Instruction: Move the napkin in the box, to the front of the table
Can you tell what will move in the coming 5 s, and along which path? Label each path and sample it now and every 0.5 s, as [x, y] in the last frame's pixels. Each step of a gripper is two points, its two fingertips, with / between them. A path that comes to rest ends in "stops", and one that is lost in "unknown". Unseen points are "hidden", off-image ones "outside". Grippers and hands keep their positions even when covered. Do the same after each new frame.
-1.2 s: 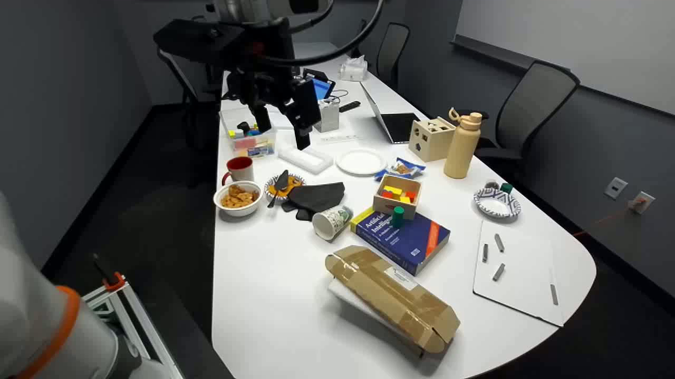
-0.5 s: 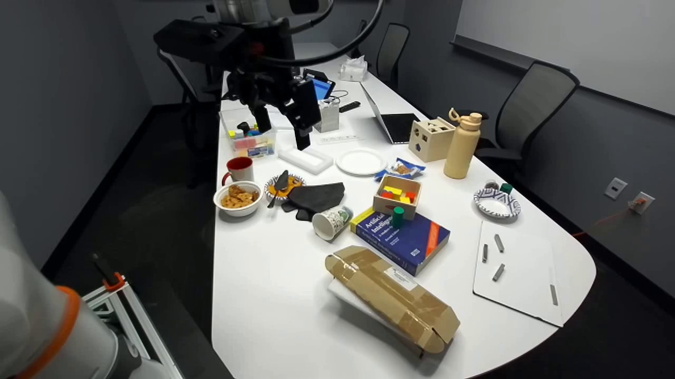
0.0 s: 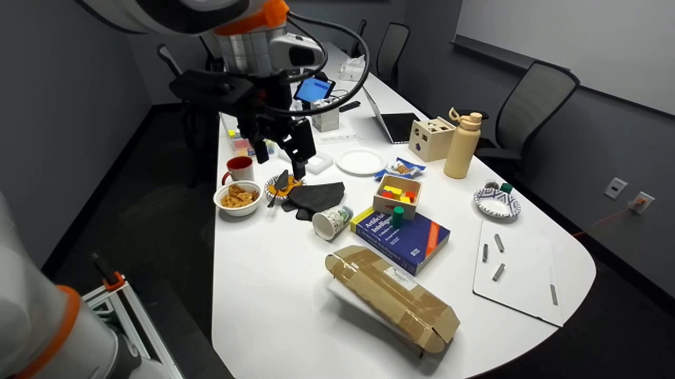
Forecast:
white napkin: [381, 299] [381, 299] [381, 299] [381, 299] [381, 299] [381, 299] [381, 299] [384, 302] [375, 298] [363, 293] [314, 293]
gripper: [300, 177]/[266, 163] [308, 212]/[276, 201] [313, 270]/[283, 260] [317, 303]/[289, 294] [326, 299]/[300, 294] [338, 291]/[314, 288] [342, 290]/[322, 288] [337, 290]/[332, 289] [334, 288]/[333, 288] [315, 278]/[314, 278] [266, 279]/[264, 279]

